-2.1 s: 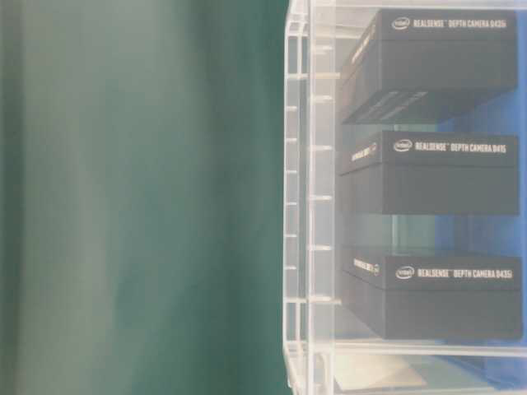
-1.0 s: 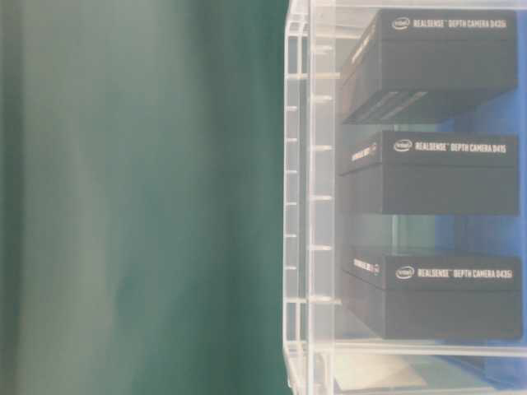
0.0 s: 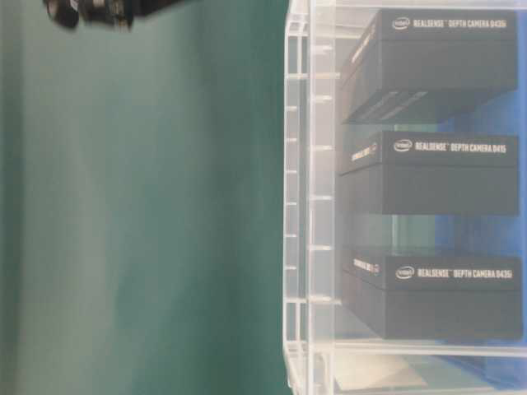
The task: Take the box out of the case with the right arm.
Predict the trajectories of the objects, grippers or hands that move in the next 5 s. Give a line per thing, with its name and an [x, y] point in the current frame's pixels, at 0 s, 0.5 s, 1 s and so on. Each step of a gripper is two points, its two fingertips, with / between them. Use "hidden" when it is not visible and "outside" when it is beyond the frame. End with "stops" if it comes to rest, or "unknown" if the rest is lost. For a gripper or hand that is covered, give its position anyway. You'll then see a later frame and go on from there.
robot's right gripper: outside [232, 173]/[241, 83] [237, 225]/[247, 133] [237, 223]/[247, 132] [237, 223]/[247, 132] [237, 223]/[247, 132] [237, 223]/[247, 132] [266, 229]/[272, 138] [360, 224]/[365, 132] [408, 229]/[412, 137] [407, 212]/[411, 143]

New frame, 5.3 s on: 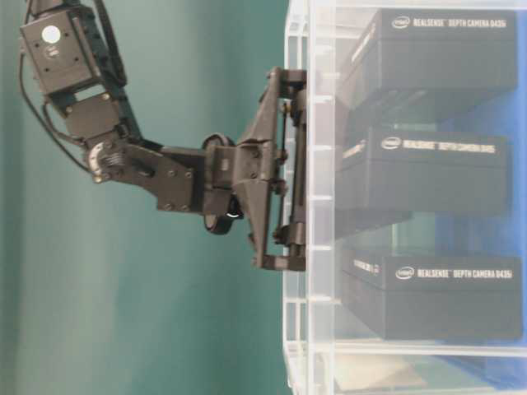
black RealSense D415 box: [417, 171] [302, 173] [203, 165] [203, 165] [203, 165] [203, 165] [197, 153] [180, 122] [163, 91] [199, 75] [321, 82]
robot's right gripper: [397, 216]/[401, 146] [280, 216]/[283, 147] [195, 204]/[198, 136] [195, 204]/[198, 136] [196, 204]/[198, 136] [196, 204]/[198, 136] [195, 205]/[198, 136] [183, 212]/[186, 123] [158, 182]/[163, 49] [158, 173]/[161, 41] [276, 190]/[279, 53]

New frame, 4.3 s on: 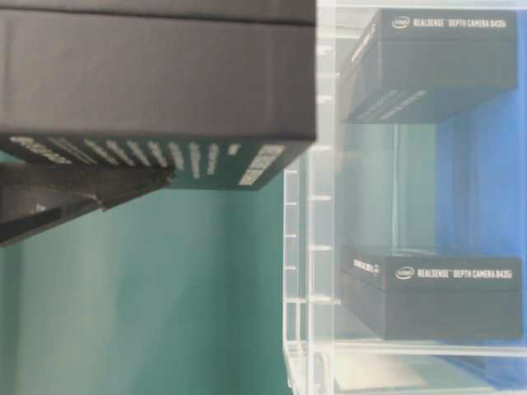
black RealSense D415 box: [152, 72] [274, 79] [396, 87] [494, 92] [507, 112] stops
robot's right gripper: [158, 173]/[161, 40] [186, 171]/[188, 38] [469, 171]/[475, 37] outside outside [429, 182]/[439, 9] [278, 190]/[289, 23] [264, 94]/outside outside outside outside

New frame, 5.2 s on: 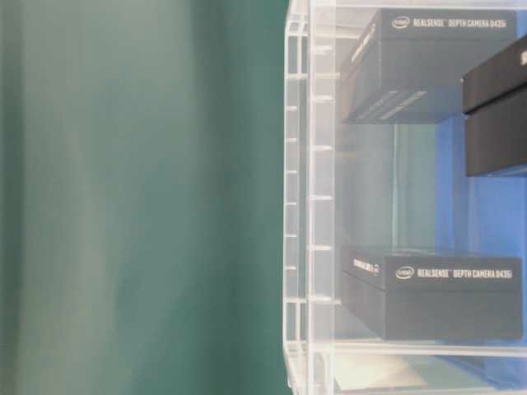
robot's right gripper: outside outside outside outside [237, 25]/outside [228, 229]/[241, 136] [248, 335]/[268, 239] [247, 350]/[270, 250] stops

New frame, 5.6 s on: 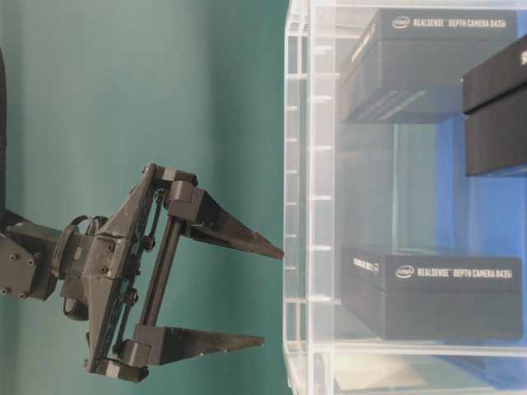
black RealSense D435i box: [431, 291] [431, 291] [431, 291] [431, 290] [431, 287] [428, 286] [376, 287] [253, 287] [162, 283] stops
robot's right gripper: [249, 349]/[272, 249] [286, 343]/[302, 244] [340, 333]/[352, 236] [396, 342]/[409, 245] [409, 335]/[421, 249] [406, 329]/[416, 257] [391, 330]/[401, 258] [243, 322]/[256, 250] [155, 317]/[171, 244] stops

